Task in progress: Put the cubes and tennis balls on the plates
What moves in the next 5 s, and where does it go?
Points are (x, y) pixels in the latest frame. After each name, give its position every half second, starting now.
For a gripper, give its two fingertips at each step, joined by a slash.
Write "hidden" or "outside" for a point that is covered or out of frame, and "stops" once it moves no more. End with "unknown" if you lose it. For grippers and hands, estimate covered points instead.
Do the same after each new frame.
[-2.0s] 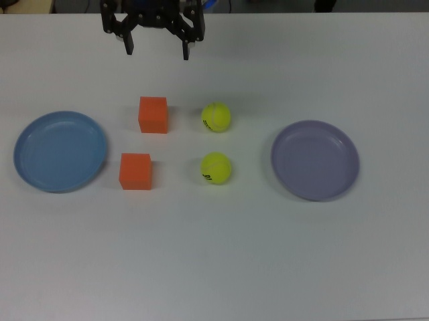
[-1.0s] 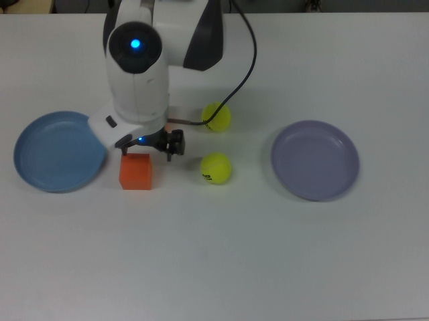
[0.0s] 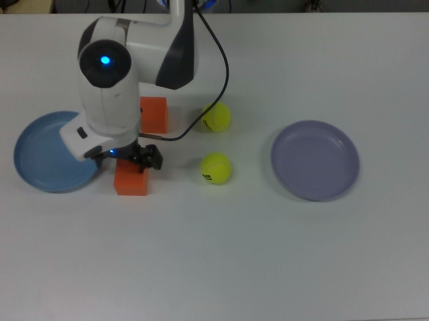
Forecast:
orange cube: (131, 177) (130, 178) (129, 180) (129, 181) (116, 175) (70, 150) (64, 149) stops
orange cube: (153, 115) (153, 115) (153, 115) (153, 115) (153, 115) (153, 115) (153, 115) (153, 115) (153, 115) (154, 117) (120, 94)
gripper: (104, 165)/(144, 172) (102, 164)/(142, 172) (105, 164)/(145, 172) (114, 168)/(152, 175) (114, 179)/(141, 184) (57, 138)/(83, 146) (55, 144)/(86, 153) (58, 121)/(98, 130) (133, 115)/(171, 117) (143, 112)/(176, 113) (116, 91)/(144, 94)

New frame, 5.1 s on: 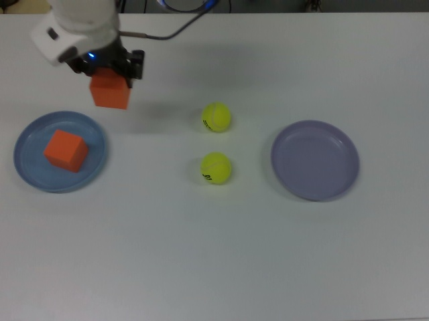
orange cube: (111, 88) (73, 113) (59, 140) (53, 138) stops
yellow tennis ball: (216, 168) (216, 168) (216, 168) (216, 168) (216, 168) (216, 168) (214, 168) (210, 170) (265, 153) (306, 147) (307, 154)
gripper: (102, 83)/(131, 86) (67, 110)/(94, 115) (57, 132)/(83, 139) (46, 128)/(77, 137) (28, 100)/(70, 112) (142, 134)/(185, 134) (199, 165)/(238, 165) (198, 170)/(225, 171) (258, 151)/(286, 150) (297, 149)/(324, 148) (288, 143)/(328, 144)

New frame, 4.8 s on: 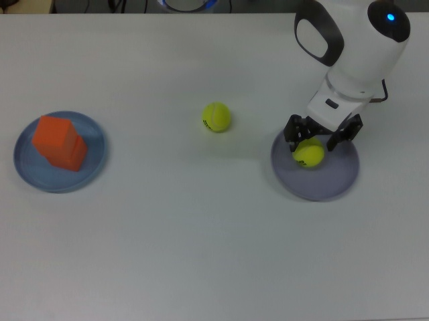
yellow tennis ball: (308, 152) (306, 158) (305, 159) (305, 159) (305, 159) (305, 159) (305, 159) (305, 159) (305, 159) (302, 175) (301, 178)
yellow tennis ball: (217, 117) (217, 117) (217, 117) (218, 113) (220, 112) (224, 115) (221, 116) (224, 116) (304, 114) (319, 140) (310, 143)
gripper: (295, 149)/(329, 148) (236, 125)/(277, 129) (191, 124)/(228, 127) (198, 116)/(234, 117) (206, 101)/(235, 101) (213, 102)/(235, 102) (202, 114)/(237, 112) (208, 122)/(233, 120) (288, 119)/(313, 114) (307, 150)/(331, 143) (307, 136)/(343, 128)

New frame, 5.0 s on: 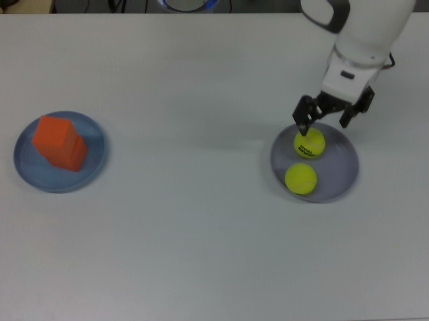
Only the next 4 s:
yellow tennis ball: (309, 143) (305, 142) (302, 139) (299, 136) stops
gripper: (305, 133)/(343, 126) (220, 62)/(269, 68) (175, 26)/(224, 37) (147, 29)/(197, 42) (137, 26)/(186, 39) (134, 25)/(185, 37) (134, 25)/(186, 31) stops

